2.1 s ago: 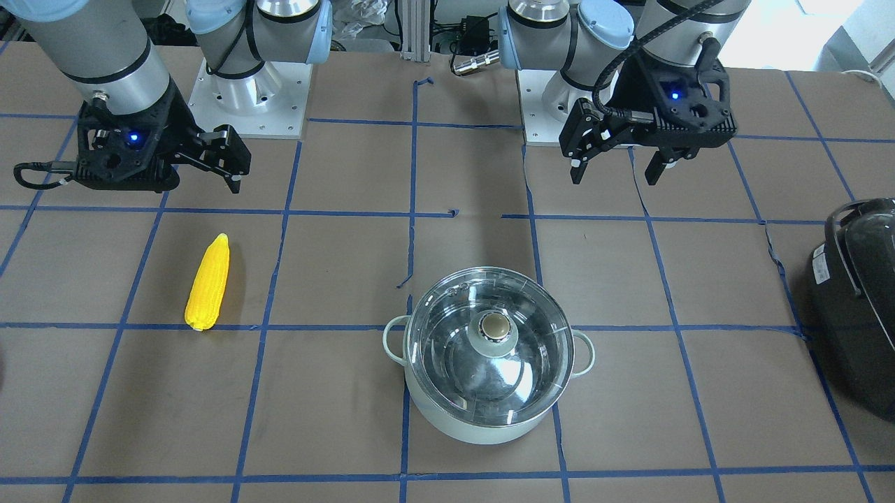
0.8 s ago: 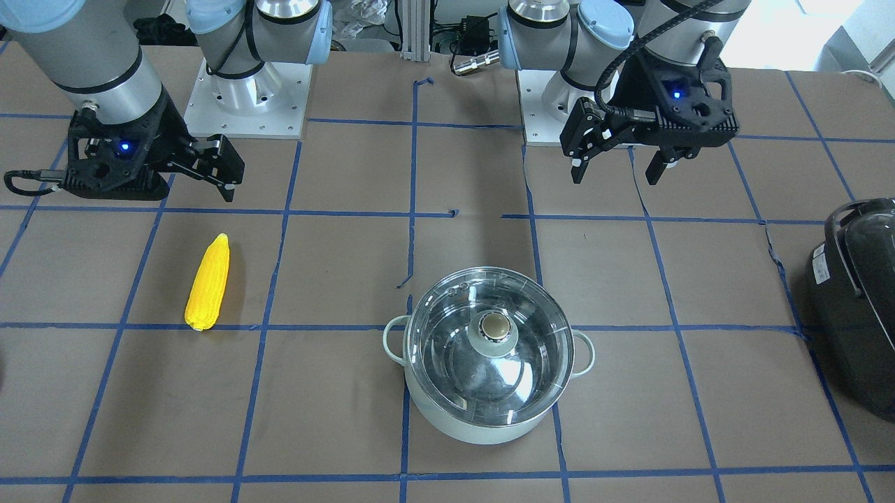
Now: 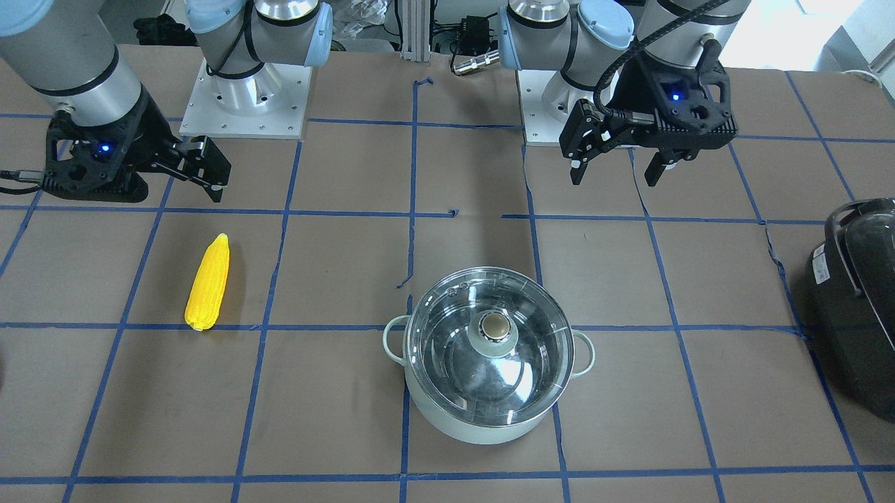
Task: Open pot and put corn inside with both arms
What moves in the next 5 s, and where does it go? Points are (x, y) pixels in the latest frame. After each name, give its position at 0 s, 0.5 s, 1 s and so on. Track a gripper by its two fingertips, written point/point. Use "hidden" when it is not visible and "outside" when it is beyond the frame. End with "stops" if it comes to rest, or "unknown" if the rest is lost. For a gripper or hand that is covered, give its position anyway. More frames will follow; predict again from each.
robot's right gripper: (217, 198)/(148, 195) (233, 196)/(164, 194) (229, 211)/(161, 208) (209, 259)/(144, 254) (221, 287)/(164, 283) (225, 281)/(170, 277) (230, 282)/(176, 278) (234, 283)/(181, 279) (236, 283)/(183, 280) (231, 286)/(178, 283) (231, 291)/(179, 287)

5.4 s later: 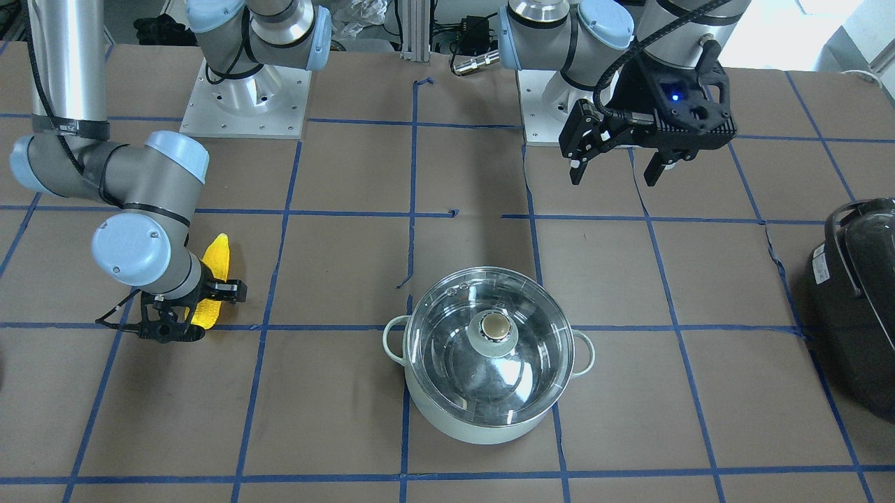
yellow corn cob: (208, 284) (200, 292) (183, 288) (177, 284) (210, 283) (243, 283) (262, 283) stops
robot's right gripper: (233, 298)/(191, 295) (216, 308)/(193, 306) (187, 317)/(160, 314) (196, 303)/(174, 300) (247, 298)/(226, 296) (276, 302)/(255, 299) stops

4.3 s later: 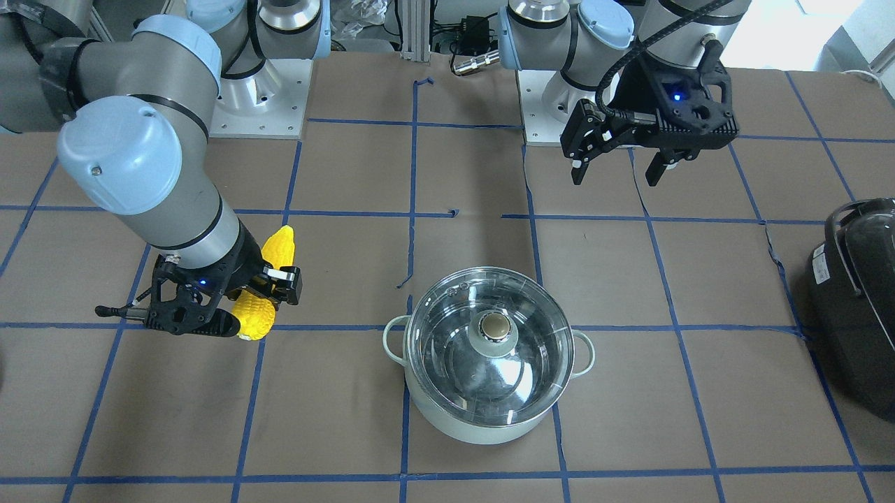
yellow corn cob: (264, 285) (260, 286) (256, 287) (252, 288) (248, 289) (243, 290) (242, 290) (245, 288) (305, 303) (380, 323) (455, 342)
glass pot lid with knob: (489, 344) (489, 344) (489, 344) (489, 344) (489, 344) (489, 344) (495, 336) (509, 318) (565, 309) (632, 303) (700, 297)
robot's left gripper: (646, 182)/(577, 181) (645, 182)/(577, 181) (639, 195)/(573, 195) (585, 266)/(523, 272) (532, 323)/(470, 328) (527, 337)/(466, 340) (510, 331)/(477, 333) (521, 313)/(486, 315) (612, 237)/(573, 238) (712, 227)/(676, 225) (751, 272)/(720, 269)
robot's right gripper: (279, 306)/(257, 304) (278, 306)/(256, 304) (275, 307)/(254, 305) (263, 308)/(242, 307) (255, 308)/(233, 307) (257, 310)/(235, 308) (258, 309)/(236, 308) (260, 308)/(239, 307) (297, 321)/(275, 318) (410, 346)/(388, 342) (469, 354)/(447, 355)

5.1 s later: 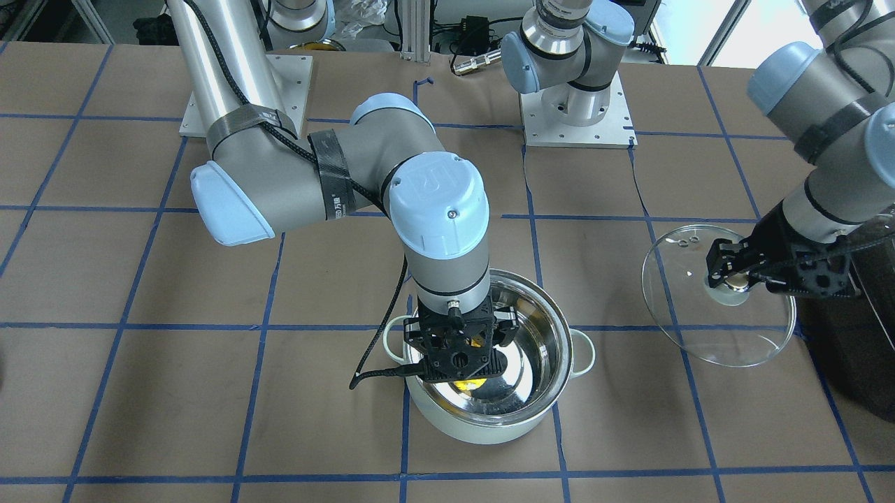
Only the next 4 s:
glass pot lid with knob: (719, 295) (700, 310) (681, 326) (671, 334) stops
robot's left gripper: (742, 285)/(712, 282) (711, 315)/(684, 312) (693, 325)/(667, 322) (706, 324)/(664, 319) (718, 286)/(661, 275) (662, 211)/(592, 207) (622, 182)/(550, 178) (620, 191)/(548, 183) (623, 194)/(551, 185)
robot's right gripper: (476, 353)/(454, 355) (496, 344)/(461, 352) (492, 337)/(431, 352) (373, 317)/(303, 322) (237, 258)/(163, 262) (227, 226)/(154, 221) (249, 210)/(177, 205) stops

